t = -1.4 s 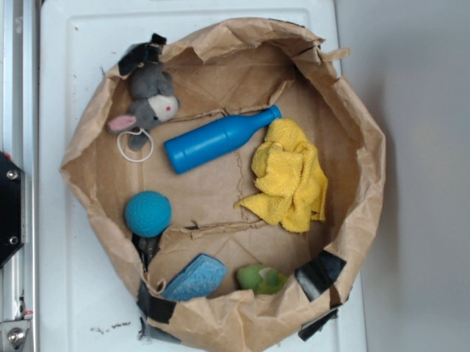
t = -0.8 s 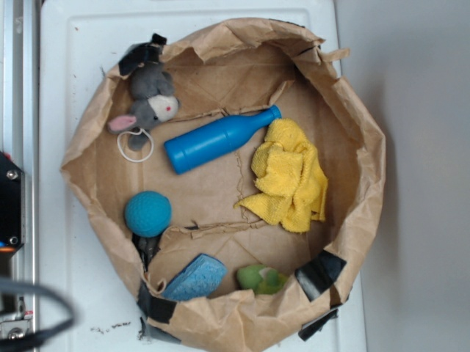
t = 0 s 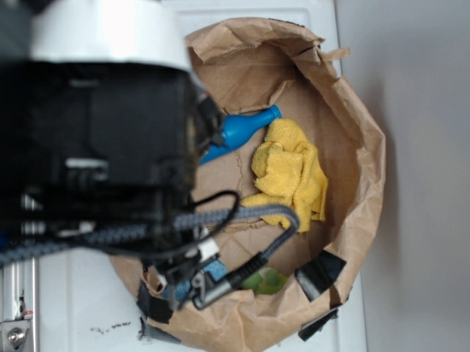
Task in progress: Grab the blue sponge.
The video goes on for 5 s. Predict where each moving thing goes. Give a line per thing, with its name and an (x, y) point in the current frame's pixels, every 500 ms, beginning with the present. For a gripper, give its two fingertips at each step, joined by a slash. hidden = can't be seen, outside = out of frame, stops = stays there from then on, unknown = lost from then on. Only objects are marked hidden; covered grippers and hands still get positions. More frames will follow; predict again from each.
blue sponge: (193, 281) (193, 281) (193, 281) (193, 281) (193, 281) (193, 281) (193, 281) (193, 281) hidden hidden (184, 279)
robot's right gripper: (137, 153)/(191, 249) (157, 153)/(204, 235) (176, 143)/(224, 207) (174, 189)/(226, 241) (169, 215)/(222, 268) (173, 218)/(225, 271) (169, 233)/(219, 283) (177, 253)/(228, 301) (186, 267)/(231, 318) (185, 268)/(225, 319) (186, 265)/(214, 297)

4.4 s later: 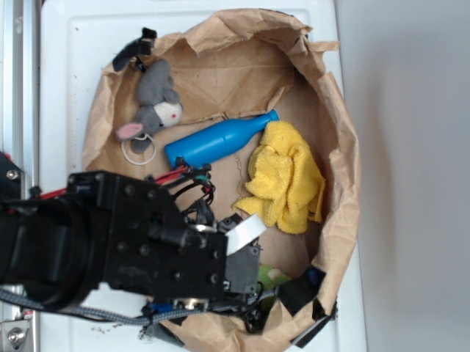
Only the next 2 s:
blue sponge: hidden (184, 279) (182, 267) (190, 238) (191, 206)
robot's right gripper: (187, 270)/(228, 321) (186, 267)/(214, 300) (188, 252)/(216, 282) (207, 208)/(243, 233) (220, 188)/(245, 228)

